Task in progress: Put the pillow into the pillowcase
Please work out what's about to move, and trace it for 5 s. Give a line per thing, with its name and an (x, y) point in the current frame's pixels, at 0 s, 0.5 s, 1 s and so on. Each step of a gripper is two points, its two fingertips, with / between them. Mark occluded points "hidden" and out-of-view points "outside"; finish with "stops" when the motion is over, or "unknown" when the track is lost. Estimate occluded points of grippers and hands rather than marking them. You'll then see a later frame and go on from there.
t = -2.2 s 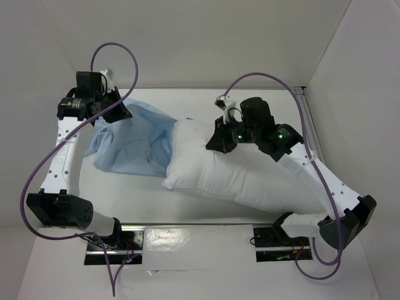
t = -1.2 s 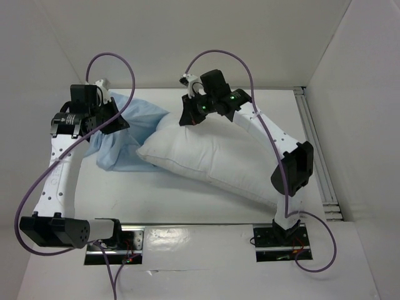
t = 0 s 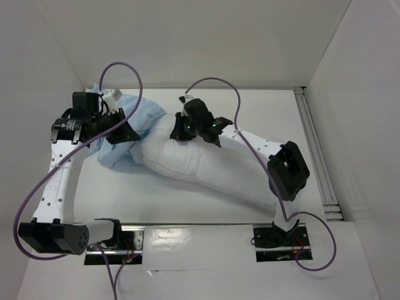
white pillow: (216, 161) (216, 162) (216, 163) (217, 165) (220, 170) (220, 169) (220, 168) (220, 167) (223, 166) (228, 164) (232, 162)
light blue pillowcase: (125, 130) (126, 132) (123, 132) (120, 130) (123, 132) (126, 137) (125, 136) (125, 136) (127, 135) (136, 133) (140, 130)
robot's left gripper: (140, 138)/(140, 138) (137, 141)/(144, 139) (139, 134)/(158, 132) (156, 124)/(156, 124) (175, 116)/(175, 116) (174, 125)/(174, 125) (173, 132)/(173, 132) (175, 130)/(175, 130) (176, 127)/(176, 127) (202, 129)/(202, 129) (185, 124)/(203, 125)
robot's right gripper: (171, 137)/(171, 137) (171, 138)/(171, 138) (170, 139)/(170, 139) (172, 142)/(172, 142) (168, 146)/(168, 146) (171, 144)/(176, 143) (192, 120)/(214, 115) (193, 136)/(200, 131) (208, 121)/(208, 121) (211, 124)/(211, 124) (219, 120)/(219, 120)

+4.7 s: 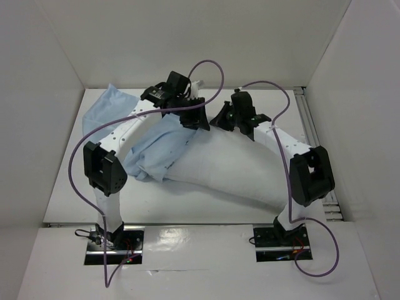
white pillow: (230, 164) (233, 162) (234, 161) (235, 159) (240, 148) (236, 156) (233, 163) (233, 163) (233, 163) (234, 153) (236, 140)
light blue pillowcase: (139, 133) (141, 128) (140, 127) (139, 125) (144, 117) (144, 128) (145, 137) (145, 137) (145, 137) (152, 130) (162, 119)
robot's left gripper: (202, 130)/(210, 129) (170, 127)/(170, 127) (149, 170)/(168, 168) (162, 158)/(162, 158) (200, 126)/(200, 126) (190, 143)/(207, 147) (189, 121)/(204, 122) (190, 116)/(205, 117) (200, 115)/(203, 115) (218, 110)/(218, 110) (230, 110)/(230, 110)
robot's right gripper: (212, 123)/(212, 123) (221, 119)/(221, 119) (220, 119)/(220, 119) (220, 119)/(220, 119) (222, 101)/(222, 101) (214, 120)/(214, 120) (207, 122)/(215, 126) (227, 121)/(248, 126) (236, 142)/(245, 143) (234, 132)/(234, 132) (229, 136)/(229, 136)

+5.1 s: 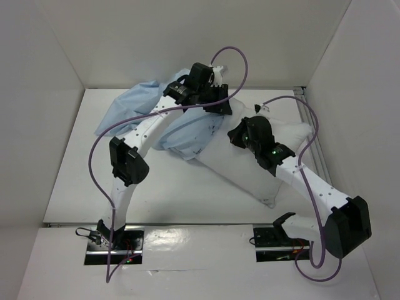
white pillow: (236, 137) (236, 126) (233, 130) (233, 131) (232, 130) (223, 112) (211, 125) (199, 138) (194, 144) (194, 144) (188, 145)
light blue pillowcase: (165, 116) (169, 108) (165, 108) (164, 109) (163, 109) (155, 105) (148, 121) (141, 136) (138, 142) (138, 141) (132, 142)
robot's left gripper: (226, 112)/(232, 113) (177, 116)/(192, 118) (178, 149)/(196, 153) (186, 137)/(201, 142) (191, 130)/(191, 130) (206, 107)/(206, 107) (202, 127)/(202, 127) (190, 126)/(204, 129) (177, 89)/(194, 88) (179, 109)/(181, 109) (167, 98)/(167, 98)
robot's right gripper: (230, 133)/(230, 133) (228, 108)/(250, 112) (242, 130)/(265, 134) (250, 139)/(272, 143) (254, 150)/(275, 157) (249, 121)/(249, 121) (225, 132)/(225, 132) (218, 151)/(234, 154) (244, 108)/(264, 117) (243, 139)/(259, 149) (240, 141)/(240, 141)

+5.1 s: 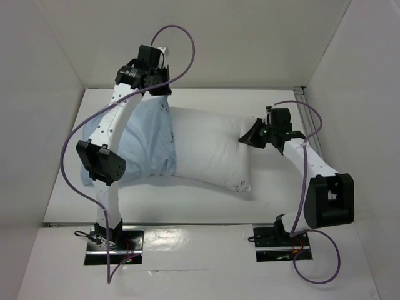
white pillow: (186, 145) (208, 127) (194, 129) (191, 127) (191, 127) (192, 123) (192, 113) (183, 133) (186, 149) stops
light blue pillowcase: (131, 142) (156, 126) (157, 111) (157, 106) (158, 105) (158, 104) (156, 100) (141, 131) (142, 142) stops
robot's left gripper: (171, 93)/(171, 93) (231, 95)/(231, 95) (229, 116)/(242, 119) (169, 123)/(180, 125) (152, 149)/(169, 150) (156, 140)/(160, 140) (198, 118)/(198, 118) (231, 96)/(231, 96) (187, 134)/(203, 138) (181, 173)/(195, 178) (175, 194)/(194, 201)
robot's right gripper: (240, 140)/(240, 140) (245, 109)/(245, 109) (241, 149)/(241, 149) (237, 144)/(237, 144) (238, 141)/(238, 141) (239, 140)/(239, 140) (241, 128)/(241, 128) (234, 130)/(234, 130) (241, 144)/(260, 151) (236, 168)/(253, 172) (231, 176)/(247, 178)

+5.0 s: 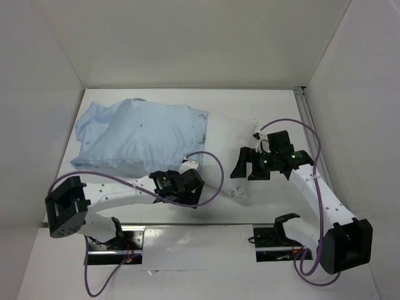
white pillow: (186, 149) (186, 149) (185, 143) (175, 130) (186, 163) (190, 143) (182, 132) (178, 127) (177, 127) (181, 103) (180, 121)
light blue pillowcase: (141, 141) (141, 141) (141, 137) (133, 148) (142, 173) (145, 122) (135, 113) (130, 110) (130, 110) (137, 102) (135, 119)
robot's left gripper: (175, 194)/(194, 201) (180, 181)/(193, 183) (190, 172)/(190, 172) (213, 122)/(213, 122) (199, 139)/(199, 139) (208, 110)/(225, 113) (174, 81)/(180, 82) (157, 109)/(176, 112) (159, 112)/(159, 112) (172, 71)/(172, 71) (191, 160)/(191, 160)
robot's right gripper: (231, 176)/(247, 178) (231, 176)/(247, 179) (229, 176)/(232, 176) (226, 115)/(226, 115) (247, 150)/(247, 150) (233, 141)/(237, 143) (262, 109)/(274, 121) (232, 128)/(247, 136) (208, 143)/(221, 150) (221, 102)/(221, 102) (226, 120)/(226, 120)

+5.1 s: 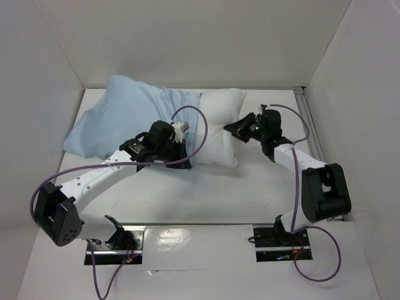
white pillow: (180, 125) (200, 132) (211, 126) (209, 140) (208, 142) (206, 142) (208, 136) (204, 129) (190, 138) (187, 140) (188, 141)
light blue pillowcase: (134, 122) (148, 149) (167, 127) (166, 132) (163, 137) (160, 136) (165, 132) (170, 125) (162, 128) stops
robot's left gripper: (191, 166)/(191, 166) (220, 119)/(220, 119) (226, 152)/(226, 152) (208, 165)/(224, 173) (217, 116)/(233, 121) (222, 119)/(230, 123) (240, 123)/(240, 123) (244, 125)/(244, 125) (228, 141)/(241, 148) (220, 124)/(233, 128) (215, 124)/(228, 129)
robot's right gripper: (225, 126)/(225, 127) (241, 108)/(241, 109) (255, 124)/(255, 124) (251, 149)/(251, 149) (249, 150)/(249, 150) (245, 154)/(245, 154) (242, 148)/(242, 148) (225, 147)/(225, 147) (219, 158)/(220, 158) (223, 162)/(238, 167) (241, 142)/(251, 150)

